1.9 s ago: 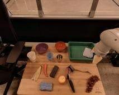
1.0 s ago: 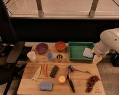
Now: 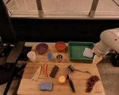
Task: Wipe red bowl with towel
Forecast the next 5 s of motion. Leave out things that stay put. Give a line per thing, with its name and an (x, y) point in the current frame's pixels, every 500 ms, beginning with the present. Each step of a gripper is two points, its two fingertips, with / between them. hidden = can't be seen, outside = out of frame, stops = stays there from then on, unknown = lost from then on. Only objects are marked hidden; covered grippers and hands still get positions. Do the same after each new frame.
robot's right gripper: (94, 64)/(92, 52) (93, 61)/(91, 50) (86, 53)/(84, 43) (85, 52)/(83, 43) (84, 53)/(83, 44) (86, 54)/(86, 46) (89, 55)/(89, 48) (89, 56)/(89, 48) (89, 57)/(91, 49) (89, 59)/(90, 52) (90, 57)/(90, 54)

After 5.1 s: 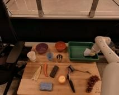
light gray towel: (88, 52) (88, 52) (81, 49) (76, 48) (74, 48) (68, 46) (62, 46) (60, 46) (61, 45) (63, 44) (60, 46)
robot's right gripper: (90, 57)/(91, 54) (90, 55)/(91, 52) (83, 51)/(84, 48) (78, 50)/(78, 47) (78, 50)/(78, 47) (72, 48)/(72, 45) (65, 47)/(64, 44) (62, 47)/(62, 44) (66, 46)/(66, 43) (67, 46)/(67, 43) (62, 46)/(61, 44)

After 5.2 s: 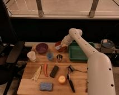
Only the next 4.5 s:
light gray towel: (59, 47) (63, 47) (60, 46) (58, 46) (58, 46) (58, 46) (57, 45) (61, 47) (62, 45) (60, 44)
robot's right gripper: (62, 48)/(61, 45) (67, 48)/(66, 45) (64, 46)/(63, 43) (60, 46)/(59, 43) (65, 48)/(64, 45) (64, 44)/(64, 41) (61, 46)/(60, 43) (65, 48)/(64, 45) (67, 45)/(66, 42) (63, 45)/(62, 42)

